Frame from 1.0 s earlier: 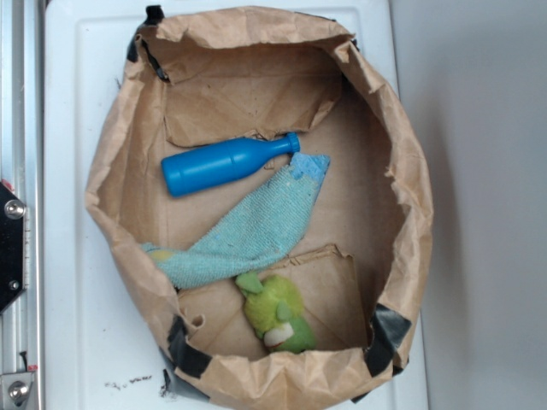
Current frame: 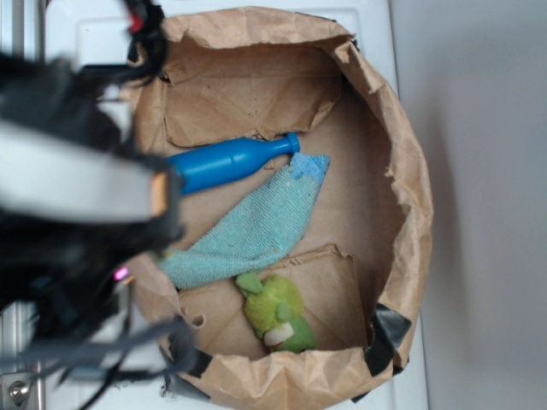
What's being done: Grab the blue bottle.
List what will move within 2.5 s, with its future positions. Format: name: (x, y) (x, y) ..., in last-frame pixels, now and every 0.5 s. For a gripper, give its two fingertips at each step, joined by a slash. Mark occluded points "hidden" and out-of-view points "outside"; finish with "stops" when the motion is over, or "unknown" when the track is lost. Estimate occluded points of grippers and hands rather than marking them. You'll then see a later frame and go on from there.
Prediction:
light blue cloth: (252, 229) (252, 229) (252, 229) (246, 240) (243, 237) (242, 237)
green plush toy: (276, 313) (276, 313) (276, 313) (282, 309) (289, 301) (292, 298)
black robot gripper: (120, 286)/(115, 171) (173, 219)/(178, 115) (220, 209)/(224, 115) (282, 198)/(289, 116) (291, 194)/(301, 122) (296, 193)/(306, 130)

